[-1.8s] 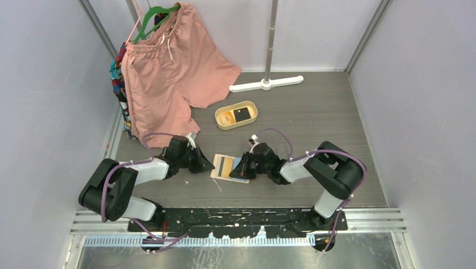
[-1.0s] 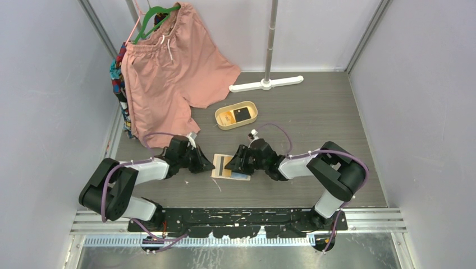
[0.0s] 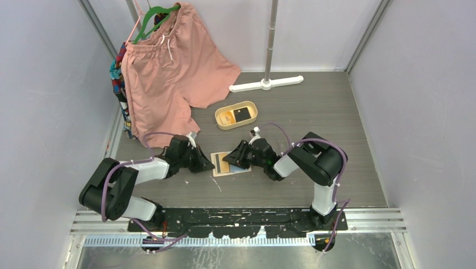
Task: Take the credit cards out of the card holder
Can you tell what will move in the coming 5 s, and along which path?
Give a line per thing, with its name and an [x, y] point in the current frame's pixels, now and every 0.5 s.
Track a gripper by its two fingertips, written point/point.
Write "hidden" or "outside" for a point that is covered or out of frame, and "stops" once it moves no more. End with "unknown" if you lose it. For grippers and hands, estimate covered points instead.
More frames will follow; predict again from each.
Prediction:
orange card with black stripe: [222, 163] [221, 163] [224, 165] [228, 168] [232, 169] [234, 168] [235, 168] [243, 164] [247, 153] [239, 136] [230, 119]
robot's right gripper: [223, 159]/[226, 161] [211, 160]/[214, 163] [211, 163]/[214, 166] [218, 169]/[221, 172] [225, 171]/[228, 173] [231, 173]/[233, 175] [235, 175]/[236, 176] [241, 177]/[241, 178] [249, 161]/[249, 161] [231, 117]/[231, 117] [232, 124]/[232, 124]

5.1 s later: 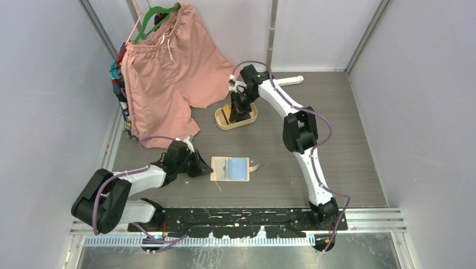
robot's right gripper: [231, 121]/[231, 121] [231, 123]/[231, 123] [230, 123]/[231, 123] [229, 123]/[230, 123] [224, 123]/[228, 124] [226, 122]/[235, 122] [233, 105]/[244, 105] [209, 148]/[225, 141] [207, 159]/[227, 153] [207, 170]/[227, 163] [214, 170]/[233, 162]

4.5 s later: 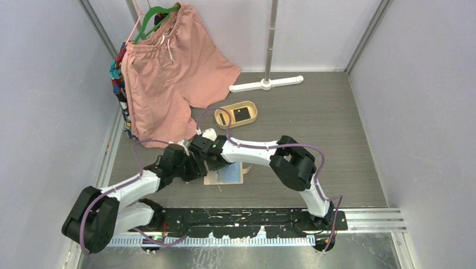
robot's right gripper: [208, 171]/[227, 163] [216, 170]/[235, 162] [237, 171]/[256, 161] [235, 153]/[257, 147] [208, 164]/[225, 164] [209, 172]/[223, 173] [209, 170]/[222, 171] [209, 168]/[223, 170] [210, 160]/[225, 162] [208, 161]/[223, 163] [206, 163]/[221, 165]

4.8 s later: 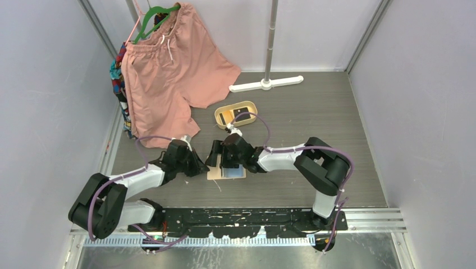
robot's right gripper: [206, 164]/[221, 165] [210, 163]/[222, 165] [216, 170]/[221, 171] [218, 168]/[222, 170] [218, 165]/[222, 167] [221, 161]/[224, 163] [221, 160]/[223, 161] [219, 159]/[222, 160] [218, 159]/[221, 161] [220, 161]/[221, 162] [222, 162]/[222, 163]

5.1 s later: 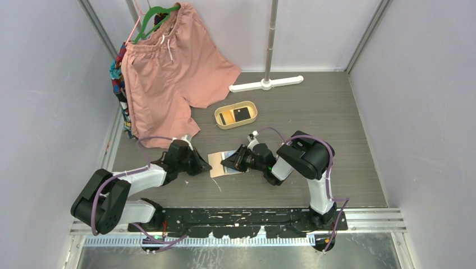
beige card holder: [228, 163] [229, 163] [230, 164] [230, 164] [229, 165] [228, 165] [228, 165] [228, 165] [226, 168] [221, 171] [216, 173]
black credit card: [218, 164] [224, 163] [234, 160] [237, 130] [237, 117] [240, 111] stops
robot's left gripper: [210, 169]/[210, 169] [211, 168]/[211, 168] [211, 168]/[211, 168] [211, 169]/[211, 169] [211, 169]/[211, 169] [210, 169]/[210, 169] [210, 169]/[210, 169] [210, 170]/[210, 170] [208, 171]/[208, 171] [201, 175]/[201, 175] [198, 171]/[198, 171]
robot's right gripper: [222, 162]/[222, 163] [226, 162]/[226, 162] [239, 159]/[239, 159] [240, 129]/[240, 129] [242, 114]/[242, 114] [246, 108]/[246, 108] [244, 107]/[244, 107] [245, 108]/[246, 109] [247, 100]/[252, 102] [248, 90]/[256, 93] [246, 164]/[256, 166]

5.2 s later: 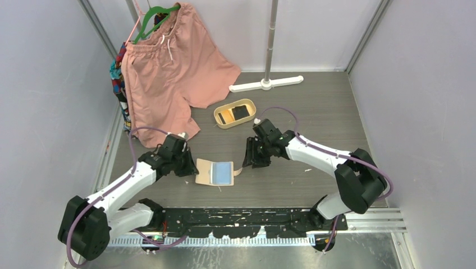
robot's left gripper: [198, 172]/[198, 172] [197, 172]/[197, 172] [197, 172]/[197, 172] [197, 172]/[197, 172] [198, 169]/[198, 169] [214, 168]/[214, 168] [217, 176]/[219, 175] stops
robot's right gripper: [244, 165]/[252, 166] [240, 165]/[247, 166] [239, 167]/[244, 168] [238, 167]/[239, 167] [238, 168]/[238, 168] [237, 167]/[237, 167] [237, 167]/[237, 167] [228, 163]/[228, 163] [224, 168]/[224, 168] stops

